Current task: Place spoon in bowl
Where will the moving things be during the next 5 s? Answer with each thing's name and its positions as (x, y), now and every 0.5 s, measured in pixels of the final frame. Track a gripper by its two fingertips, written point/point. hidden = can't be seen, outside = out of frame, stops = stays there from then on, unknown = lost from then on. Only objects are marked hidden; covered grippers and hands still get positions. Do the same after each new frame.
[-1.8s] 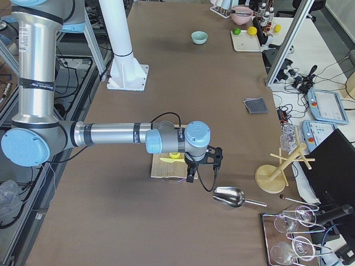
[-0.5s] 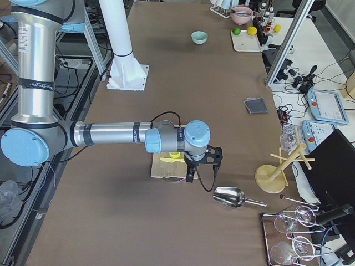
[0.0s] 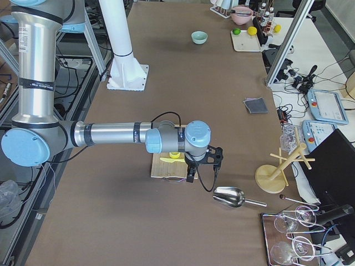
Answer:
robot's left gripper: outside outside outside outside (204, 1)/(202, 5) (206, 18)/(203, 21) (207, 24)/(206, 27) (203, 29)/(202, 32) (200, 33)/(198, 36) stops
robot's right gripper: (194, 159)/(191, 178) (194, 159)/(191, 178) (194, 159)/(191, 177) (195, 157)/(192, 176) (201, 146)/(199, 165) (204, 136)/(204, 154) (205, 136)/(207, 154) (207, 133)/(208, 151) (207, 132)/(208, 149) (207, 132)/(208, 149) (205, 127)/(207, 144)

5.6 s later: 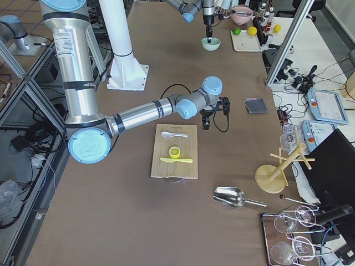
pale green bowl: (211, 44) (207, 58) (203, 71) (203, 73) stops
white spoon: (174, 135) (174, 135) (174, 135) (174, 135) (174, 135) (174, 135) (174, 135) (174, 135) (174, 135) (176, 130) (183, 113)
robot's left gripper: (207, 42)/(207, 42) (203, 59)/(203, 59) (199, 69)/(200, 69) (199, 69)/(200, 70) (199, 66)/(201, 69) (201, 57)/(204, 61) (202, 54)/(205, 58) (203, 54)/(205, 58) (202, 52)/(204, 56) (202, 52)/(204, 56) (210, 39)/(211, 43)
robot's right gripper: (203, 114)/(204, 128) (201, 117)/(200, 131) (198, 119)/(197, 133) (194, 120)/(193, 134) (189, 123)/(188, 137) (186, 124)/(184, 137) (183, 129)/(182, 142) (180, 129)/(180, 141) (178, 131)/(179, 139) (179, 133)/(179, 135) (186, 116)/(186, 118)

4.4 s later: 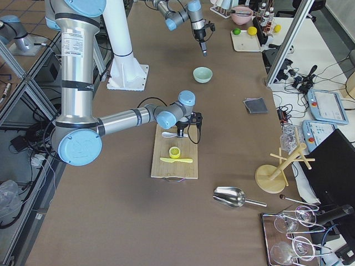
white spoon: (174, 135) (182, 117) (190, 100) (202, 82) (208, 72) stops
robot's left gripper: (202, 52)/(204, 56) (207, 44)/(209, 48) (214, 24)/(214, 29) (210, 16)/(210, 22) (207, 12)/(206, 18) (207, 11)/(206, 18) (207, 11)/(206, 17) (206, 7)/(205, 13) (205, 0)/(204, 7) outside/(199, 1) outside/(196, 2)
robot's right gripper: (179, 134)/(179, 136) (183, 121)/(183, 124) (197, 98)/(197, 100) (208, 78)/(208, 80) (213, 68)/(213, 70) (211, 68)/(211, 70) (210, 66)/(210, 71) (216, 66)/(219, 76) (230, 91)/(235, 104) (227, 129)/(234, 144) (208, 160)/(213, 178)

